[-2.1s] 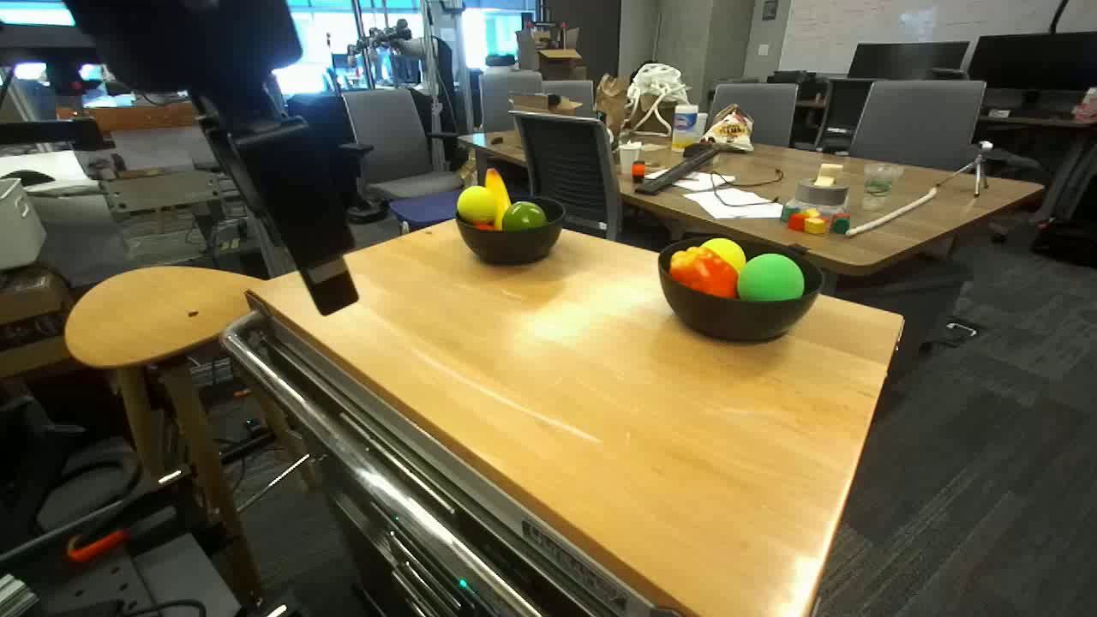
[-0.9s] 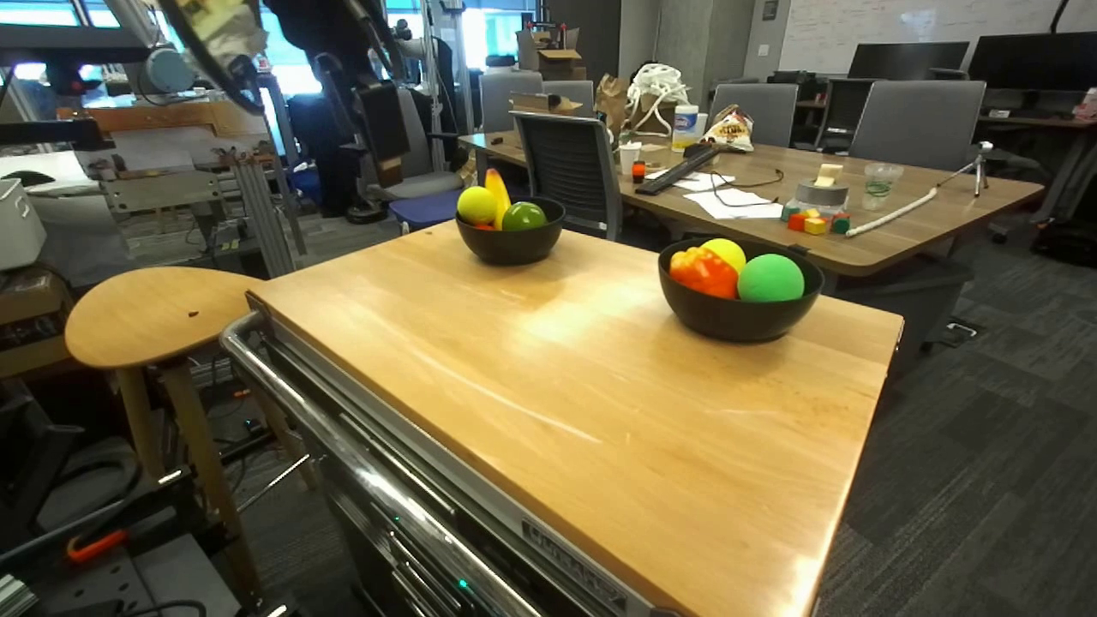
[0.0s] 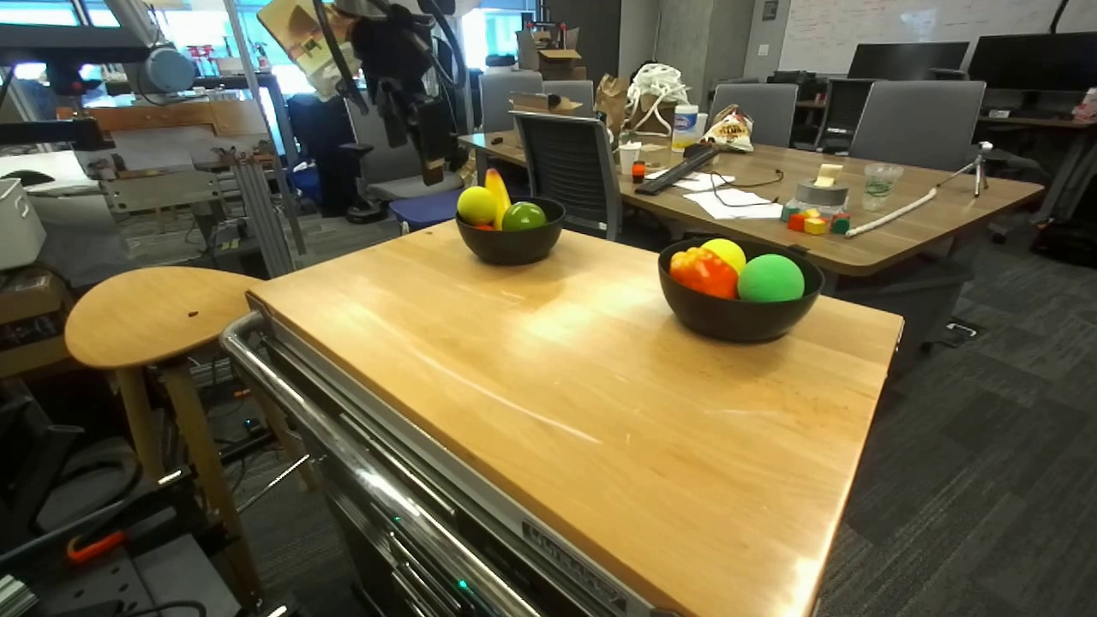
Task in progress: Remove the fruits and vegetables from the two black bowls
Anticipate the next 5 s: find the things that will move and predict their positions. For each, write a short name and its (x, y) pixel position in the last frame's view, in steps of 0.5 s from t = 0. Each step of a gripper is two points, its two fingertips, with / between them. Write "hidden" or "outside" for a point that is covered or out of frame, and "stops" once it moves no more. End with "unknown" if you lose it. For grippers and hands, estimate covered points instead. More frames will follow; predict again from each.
yellow lemon: (477, 206) (477, 206) (477, 206) (477, 206) (477, 206) (476, 204) (468, 202) (433, 225) (398, 248) (382, 262) (389, 266)
gripper: (434, 182)/(400, 148) (460, 142)/(422, 117) (498, 169)/(468, 142) (508, 192)/(485, 162) (499, 211)/(479, 181) (487, 218)/(475, 198) (480, 201)/(469, 185) (386, 185)/(369, 171) (393, 254)/(377, 238) (401, 255)/(371, 231) (452, 164)/(405, 154)

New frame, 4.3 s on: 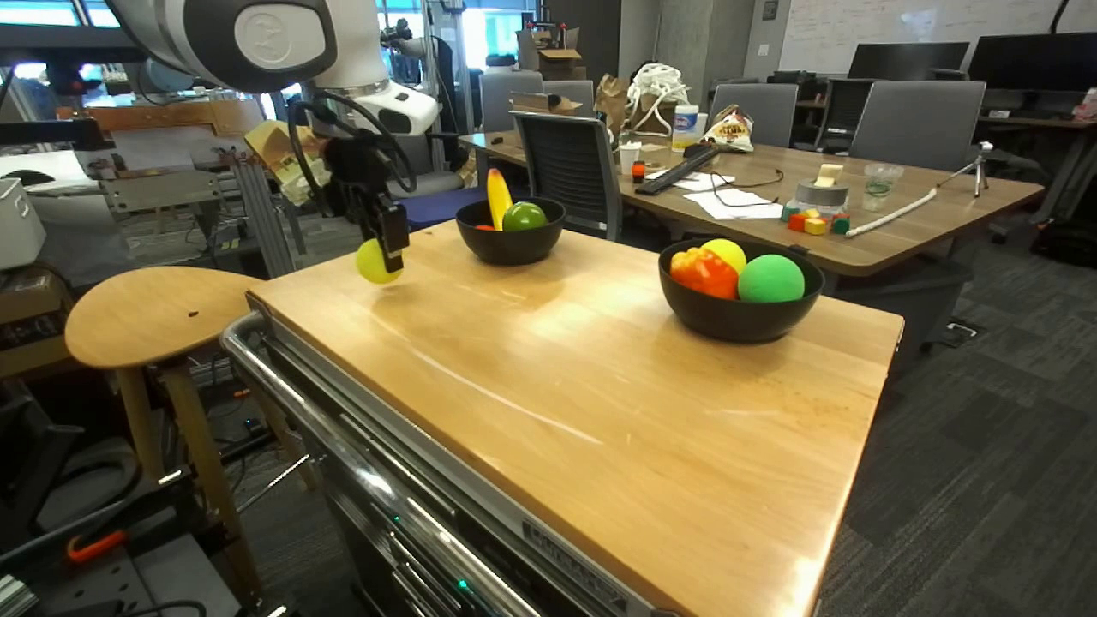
gripper: (395, 268)/(375, 248) (419, 210)/(377, 193) (479, 152)/(433, 141) (480, 145)/(425, 140) (460, 166)/(401, 167) (448, 112)/(380, 137) (461, 114)/(382, 136) (464, 116)/(380, 133) (482, 122)/(409, 142) (471, 130)/(402, 136) (483, 146)/(416, 153)

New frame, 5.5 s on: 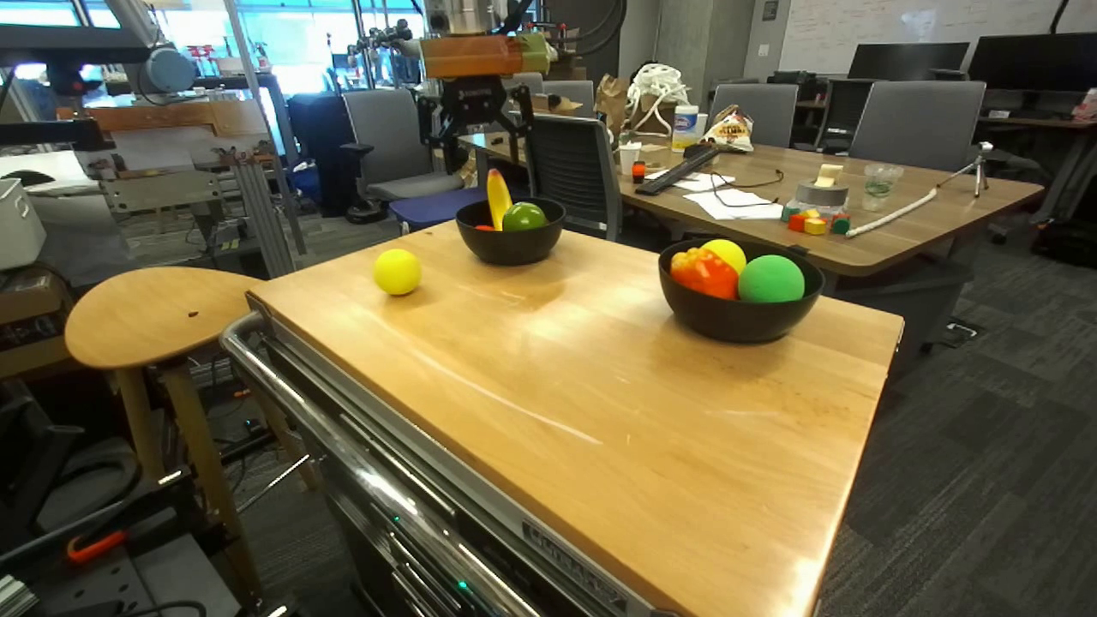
dark green lime: (524, 221) (524, 221) (524, 221) (522, 212) (491, 184) (443, 184) (454, 231) (466, 277) (471, 286) stops
gripper: (513, 164)/(454, 174) (543, 192)/(486, 201) (550, 221)/(494, 227) (541, 227)/(502, 231) (507, 174)/(466, 178) (468, 204)/(419, 203) (496, 274)/(446, 272) (510, 258)/(440, 256) (496, 145)/(427, 148) (512, 193)/(475, 190) (522, 215)/(481, 208)

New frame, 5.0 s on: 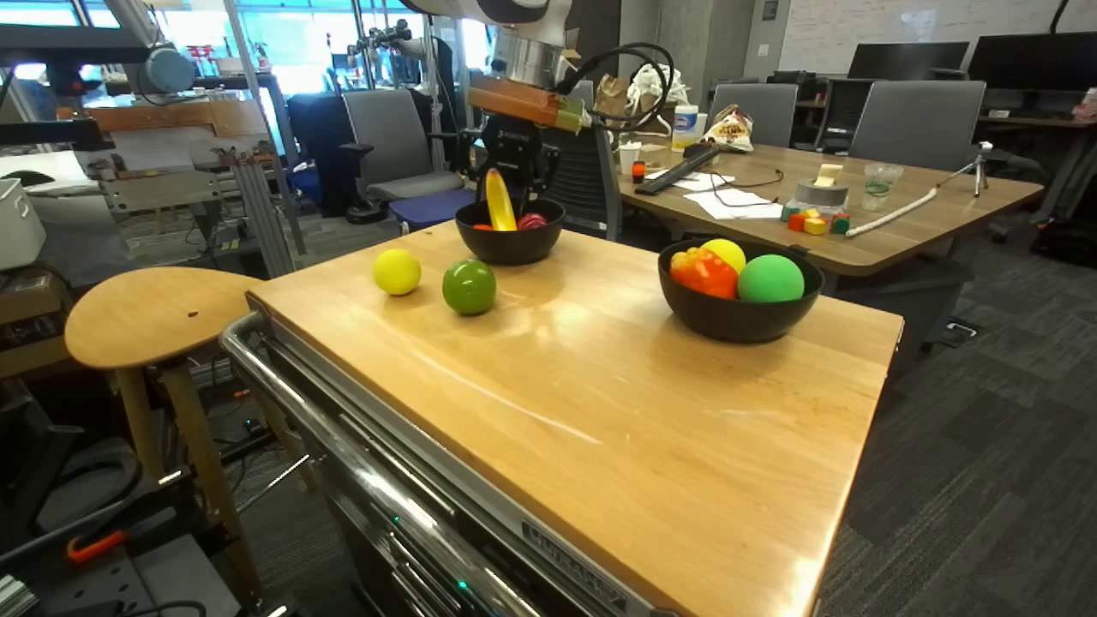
yellow banana: (500, 207) (500, 210) (498, 211) (492, 210) (485, 208) stops
red radish with green leaves: (528, 230) (528, 230) (527, 230) (520, 230) (513, 230) (509, 231) (496, 234) (490, 235) (501, 234) stops
small red fruit: (485, 233) (485, 233) (483, 234) (476, 234) (469, 232) (463, 231) hidden hidden (461, 236) stops
black bowl: (511, 231) (510, 231) (508, 231) (503, 231) (496, 230) (493, 231) stops
gripper: (522, 215)/(481, 208) (516, 227)/(473, 218) (516, 235)/(481, 227) (511, 235)/(474, 226) (494, 227)/(458, 216) (492, 233)/(457, 221) (490, 248)/(457, 235) (482, 250)/(463, 244) (479, 222)/(476, 222) (500, 192)/(469, 196) (515, 204)/(467, 217)

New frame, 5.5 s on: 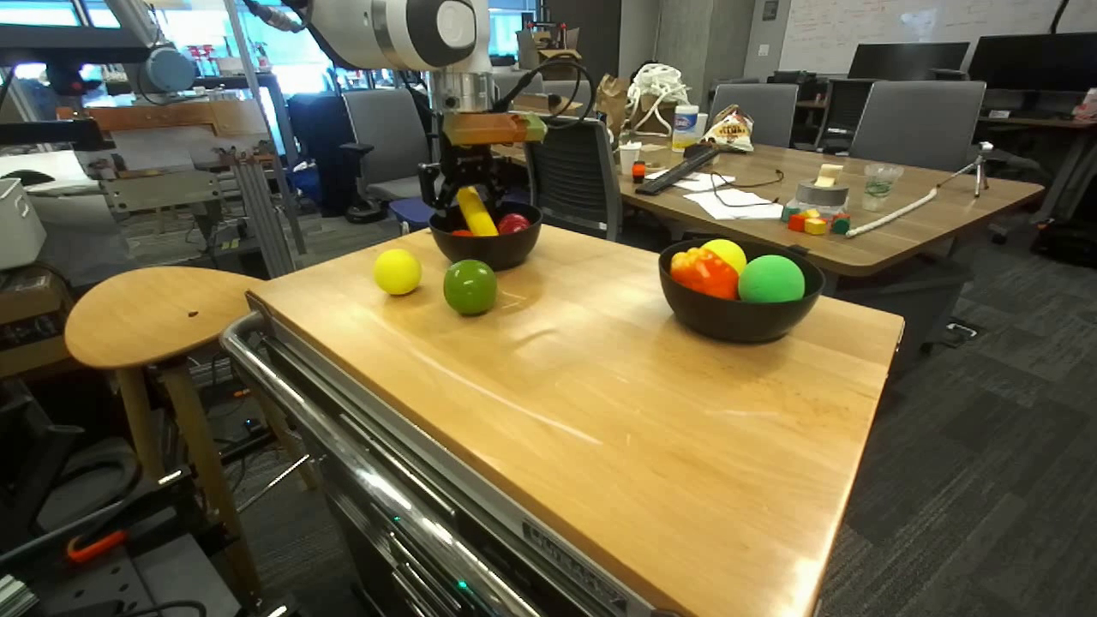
yellow banana: (478, 218) (478, 215) (481, 151) (542, 112) (589, 245) (571, 301) (537, 314) stops
gripper: (492, 222)/(451, 231) (488, 226)/(466, 231) (492, 158)/(468, 164) (557, 111)/(525, 121) (621, 249)/(584, 252) (597, 298)/(564, 300) (582, 240)/(516, 248) (502, 114)/(434, 126) (512, 162)/(451, 165) (529, 202)/(472, 204) (533, 226)/(478, 227)

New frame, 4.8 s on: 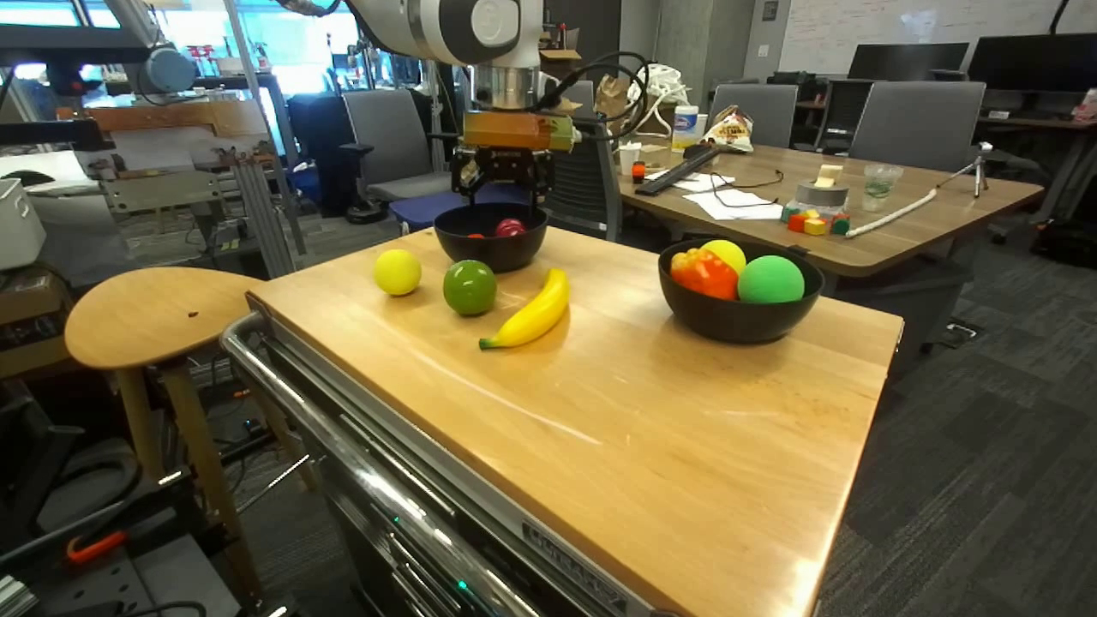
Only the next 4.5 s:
red radish with green leaves: (506, 235) (507, 235) (500, 233) (490, 145) (519, 168) (556, 221) (580, 257) (594, 272) stops
gripper: (531, 217)/(476, 218) (532, 232)/(480, 234) (520, 241)/(487, 242) (507, 154)/(472, 157) (586, 114)/(543, 118) (590, 223)/(549, 220) (607, 259)/(568, 258) (621, 255)/(562, 255) (547, 155)/(484, 155) (545, 152)/(485, 156)

